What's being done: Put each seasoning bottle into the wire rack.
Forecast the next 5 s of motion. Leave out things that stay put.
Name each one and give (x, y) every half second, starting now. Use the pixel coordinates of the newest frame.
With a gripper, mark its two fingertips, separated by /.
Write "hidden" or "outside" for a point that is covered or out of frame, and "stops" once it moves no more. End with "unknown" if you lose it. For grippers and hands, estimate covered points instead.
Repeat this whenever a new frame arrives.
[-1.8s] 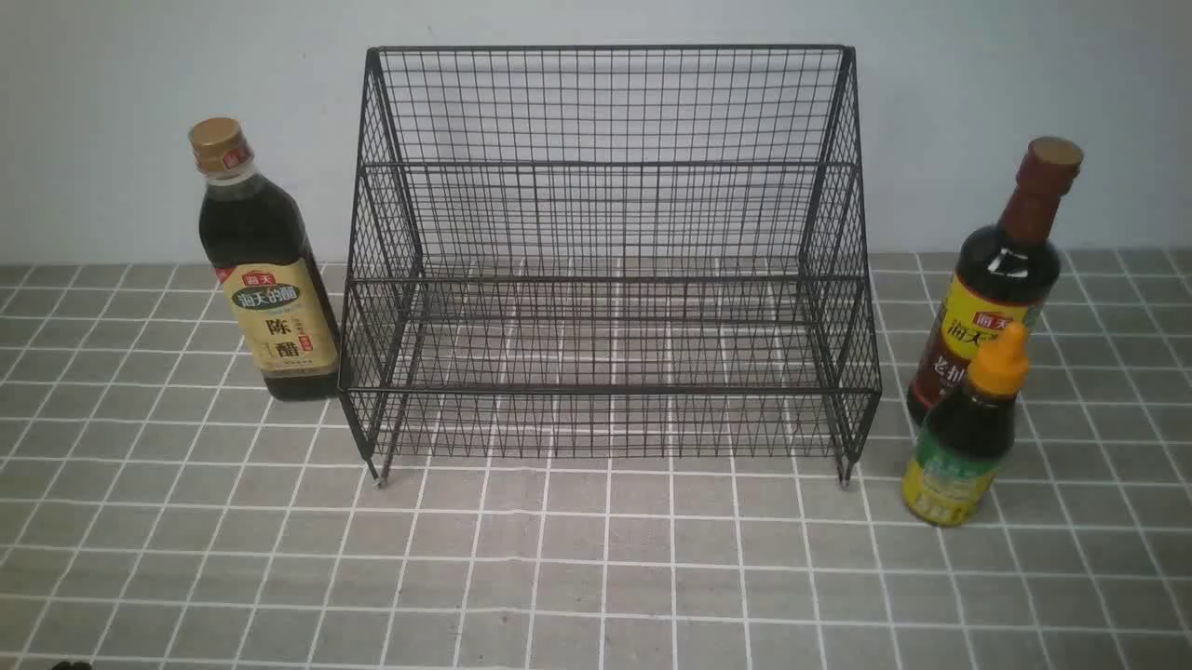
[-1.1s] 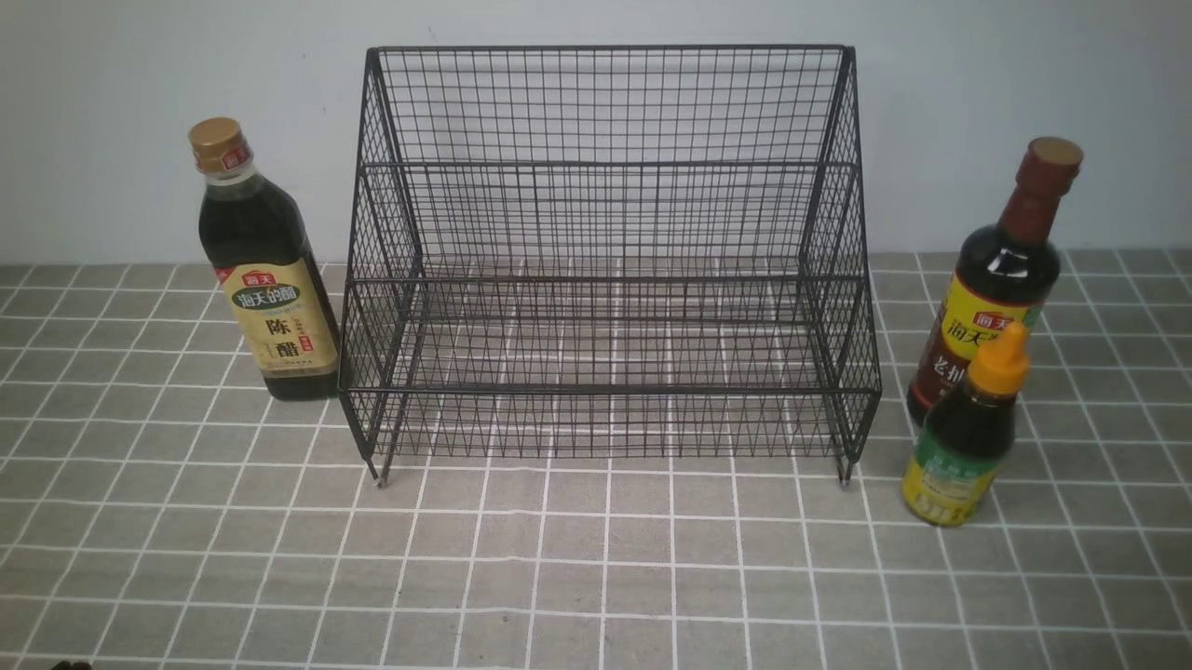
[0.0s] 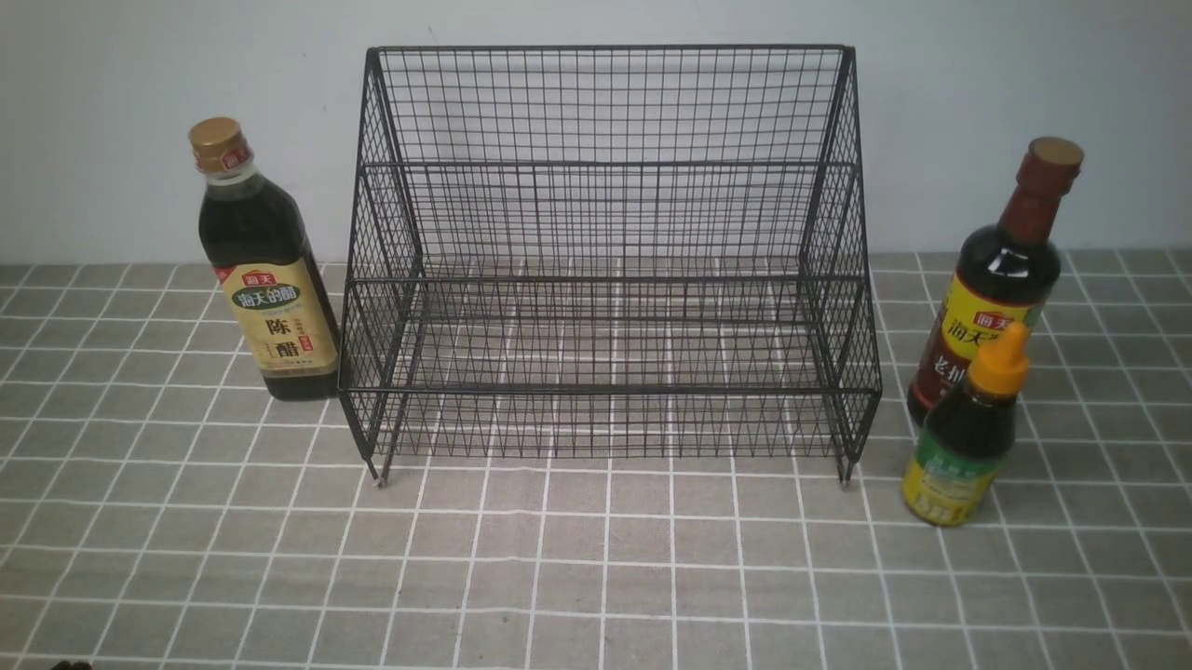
small sauce bottle with orange cap: (967, 434) (967, 434) (967, 434) (1002, 440) (1005, 376) (855, 281) (803, 279) (777, 338) stops
robot's right gripper: outside (1141, 378)/(1165, 375) (979, 351)/(1049, 338) (981, 395)/(1026, 385) (1035, 307)/(1085, 289) (833, 178)/(875, 153) (778, 207)/(817, 185) (758, 286)/(794, 269) (772, 258)/(835, 235) (1112, 75)/outside (1017, 152)/(1104, 142)

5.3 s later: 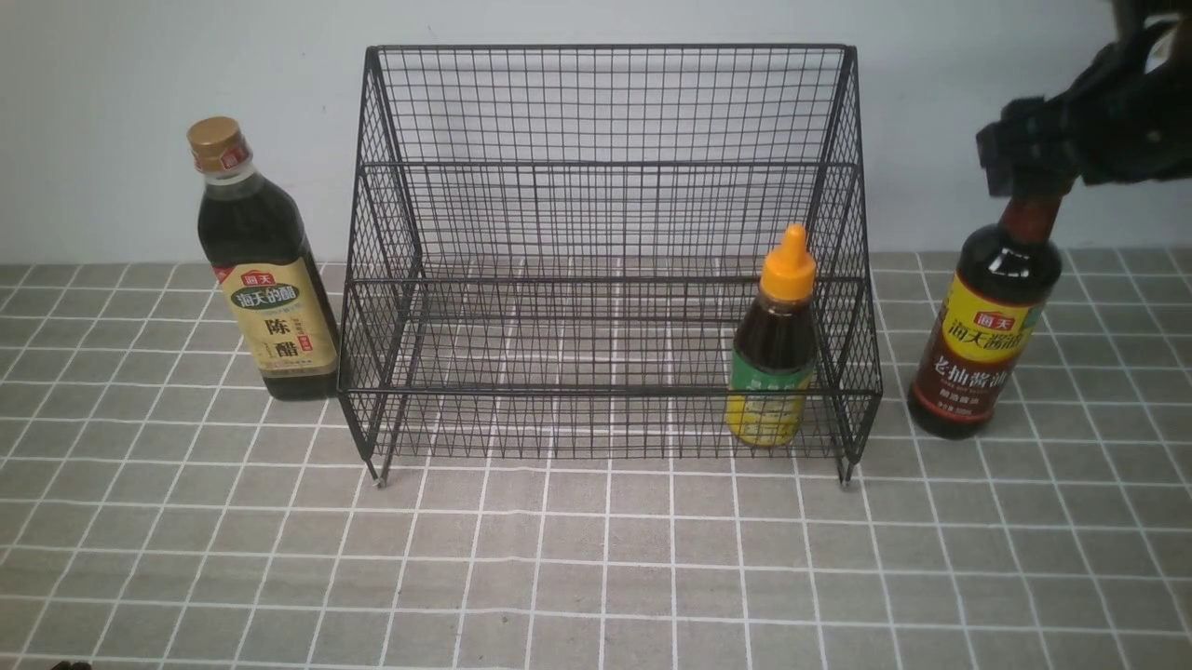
soy sauce bottle with red neck: (993, 303) (1015, 309) (1036, 148) (910, 57) (825, 134) (805, 203) (787, 228) (778, 227) stops
robot's right gripper: (1000, 195)/(1083, 184) (1024, 205)/(1071, 197) outside outside outside (789, 105)/(828, 94) (781, 82)/(843, 66) outside outside outside outside

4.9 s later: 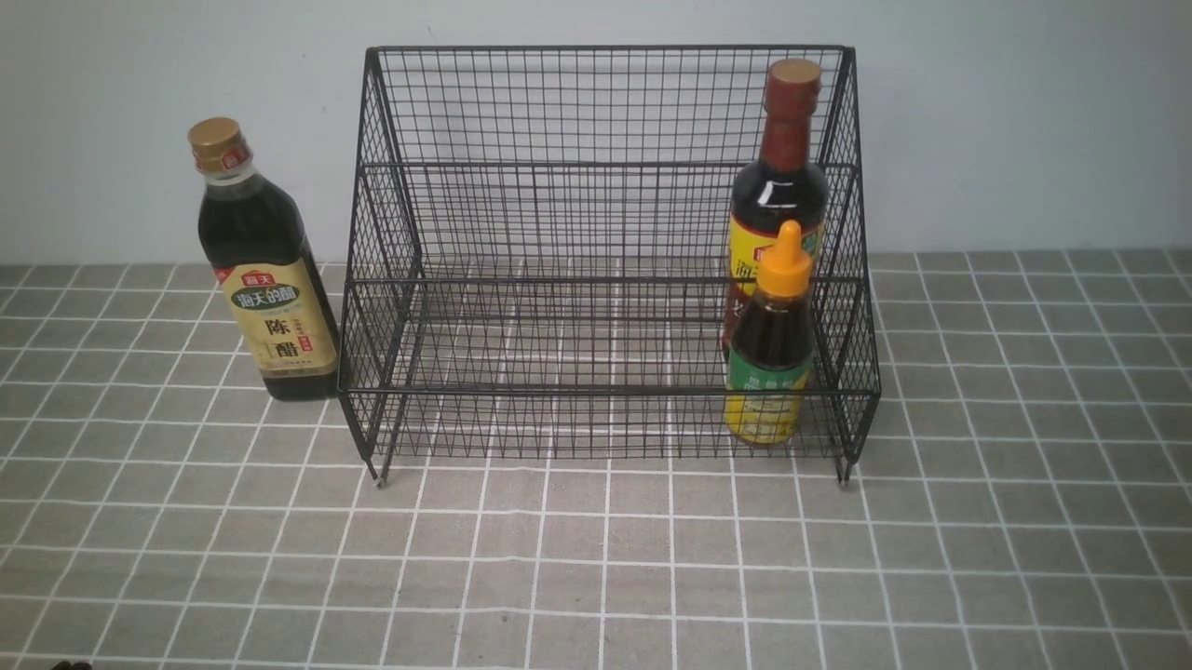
vinegar bottle with beige label: (266, 270) (266, 270) (266, 270) (266, 270) (266, 270) (266, 270) (266, 270) (266, 270) (251, 261) (287, 144) (342, 53)
robot's left gripper: outside outside outside outside outside outside (83, 96)/(181, 80) (186, 112)/(276, 109) (217, 133)/(264, 132) outside outside

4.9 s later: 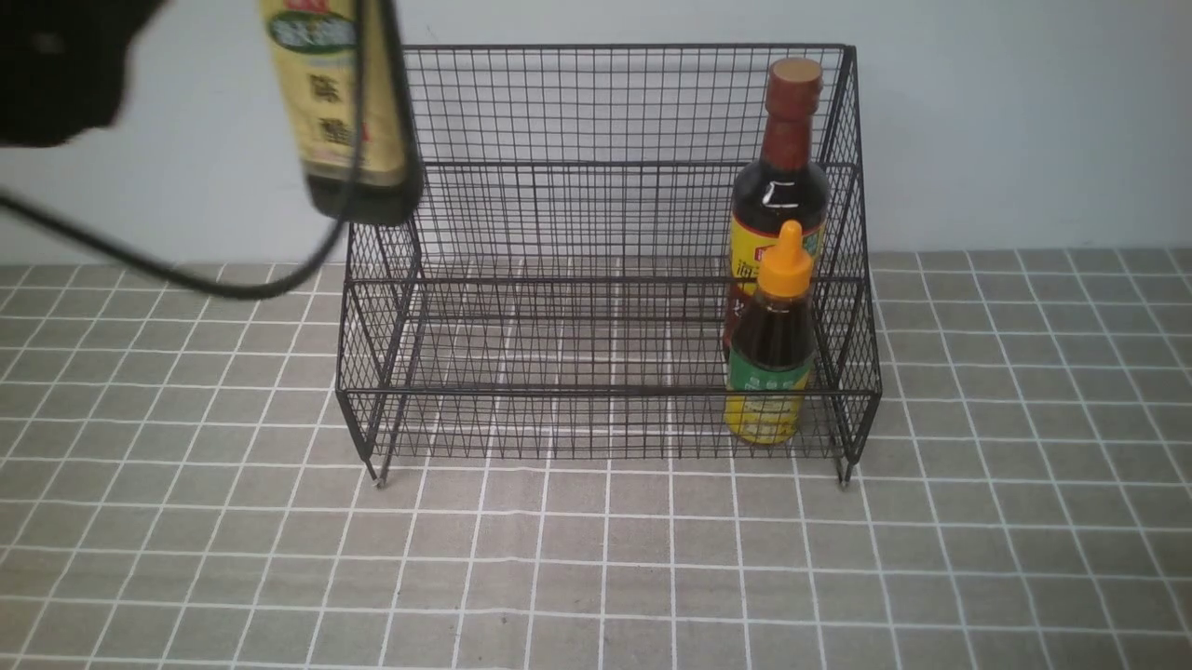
vinegar bottle with beige label: (326, 30) (407, 147) (447, 210) (456, 223) stops
robot's left gripper: outside outside (448, 78)/(492, 83) (434, 37)/(490, 44) outside (135, 187)/(135, 187) outside outside outside stops

